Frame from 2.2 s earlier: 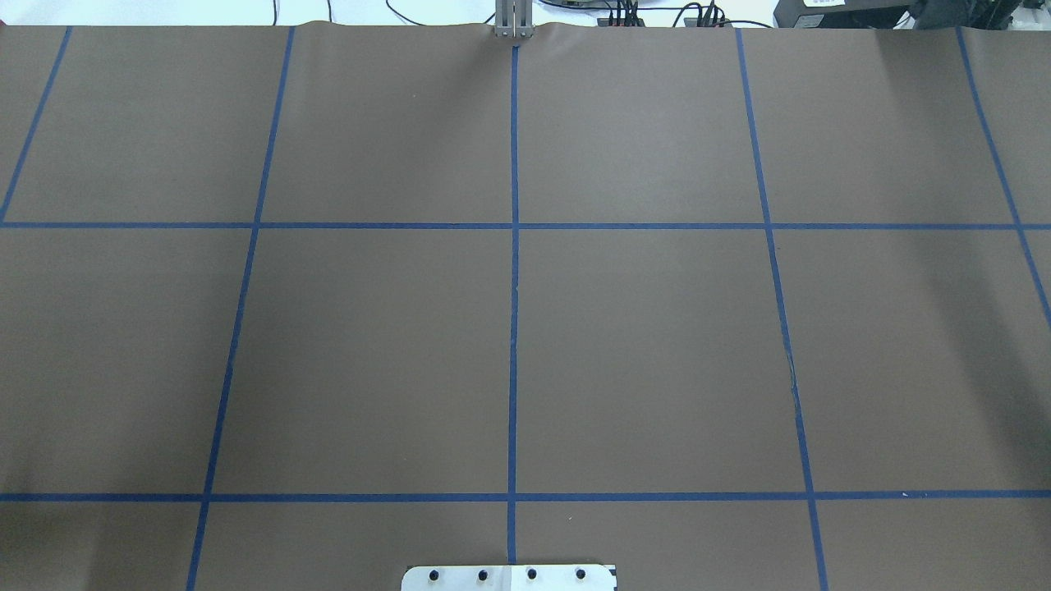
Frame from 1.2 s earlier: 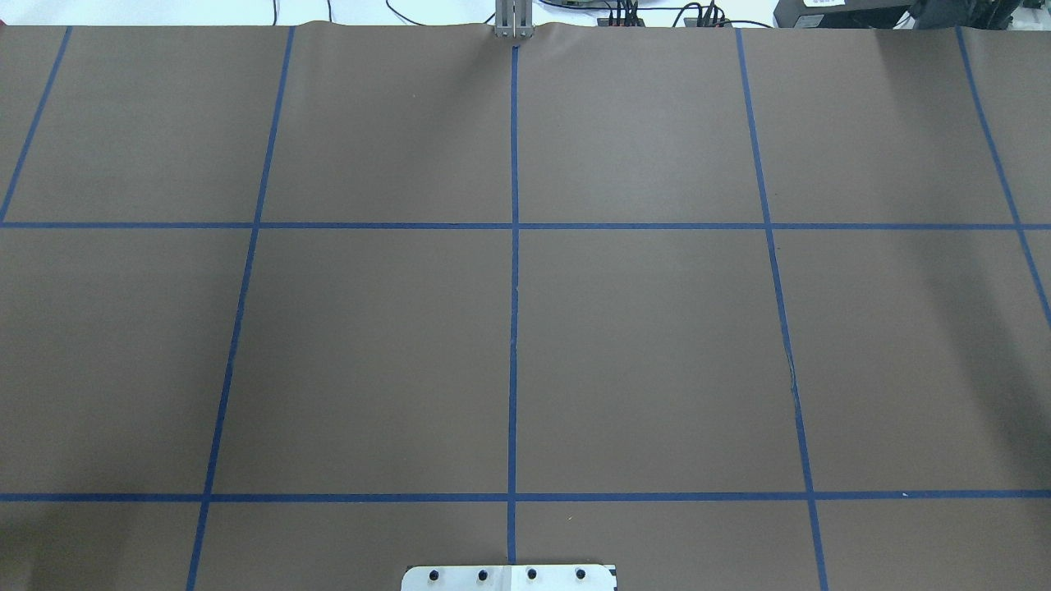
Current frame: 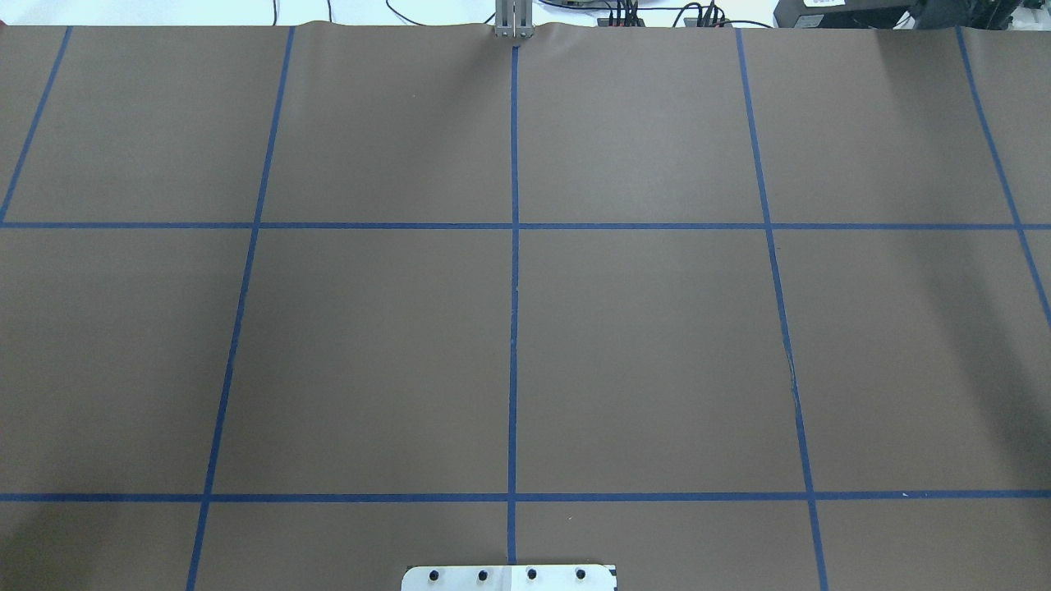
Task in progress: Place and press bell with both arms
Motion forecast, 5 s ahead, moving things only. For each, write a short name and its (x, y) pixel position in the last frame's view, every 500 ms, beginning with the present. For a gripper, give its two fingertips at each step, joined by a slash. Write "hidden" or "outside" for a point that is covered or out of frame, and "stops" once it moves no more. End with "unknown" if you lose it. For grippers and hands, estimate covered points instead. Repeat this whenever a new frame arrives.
light blue call bell: hidden hidden hidden hidden hidden hidden hidden hidden hidden (204, 200) (297, 195)
robot's left gripper: outside outside outside outside outside outside outside outside/(27, 340) (70, 268)/(120, 246) (174, 202)/(221, 191) (284, 172)/(327, 167)

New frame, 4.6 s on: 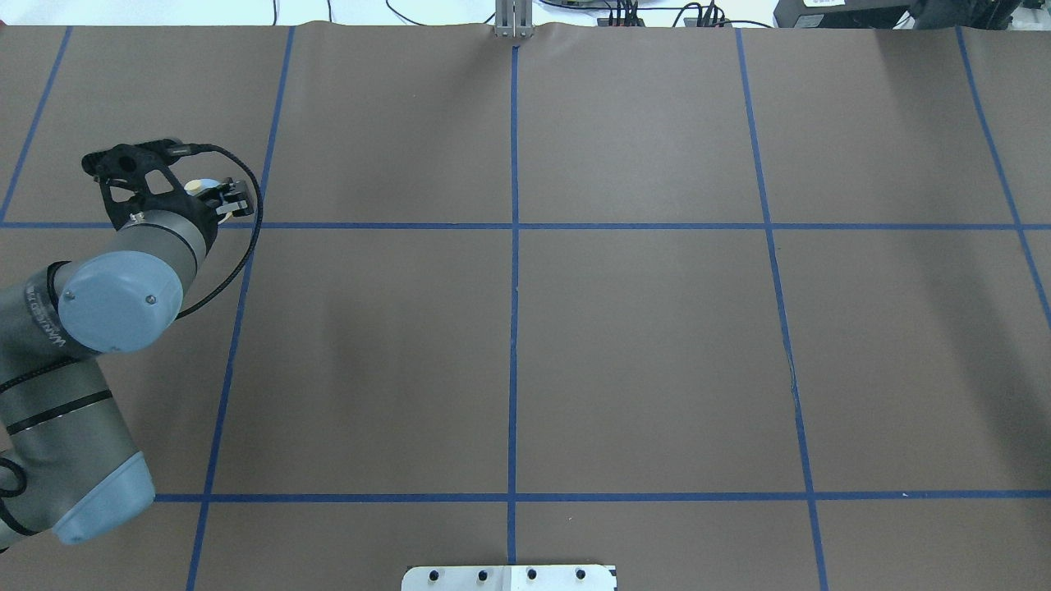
light blue call bell: (204, 200) (312, 194) (397, 194) (444, 202) (486, 211) (512, 219) (518, 224) (519, 227) hidden (519, 227) (519, 227)
robot's left gripper: (191, 193)/(237, 184) (302, 172)/(344, 168) (397, 191)/(436, 189) (454, 202)/(492, 200) (480, 195)/(519, 196) (501, 202)/(539, 204) (507, 207)/(545, 208) (505, 205)/(561, 207) (494, 138)/(552, 146) (366, 89)/(421, 100) (195, 97)/(249, 112)
robot's right gripper: outside outside (1048, 210)/outside (941, 169)/(1000, 167) (891, 156)/(951, 158) (879, 153)/(939, 155) (874, 150)/(934, 153) (871, 147)/(931, 150) (810, 135)/(871, 138) (694, 113)/(743, 119) (606, 130)/(606, 130)

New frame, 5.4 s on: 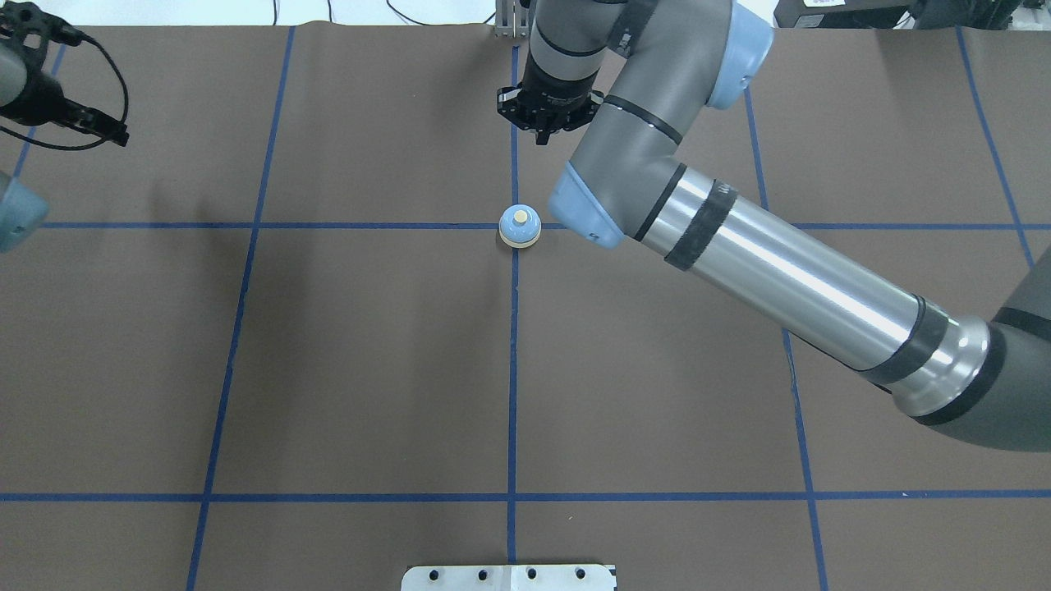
robot's left gripper: (79, 123)/(133, 141) outside/(49, 147) outside outside outside outside outside outside outside outside outside
robot's right gripper: (542, 138)/(542, 138) (512, 162)/(512, 162) (505, 193)/(505, 193) (524, 209)/(524, 209) (528, 213)/(528, 213) (528, 215)/(528, 215) (535, 181)/(535, 181) (668, 192)/(715, 188) (864, 196)/(928, 179) outside outside

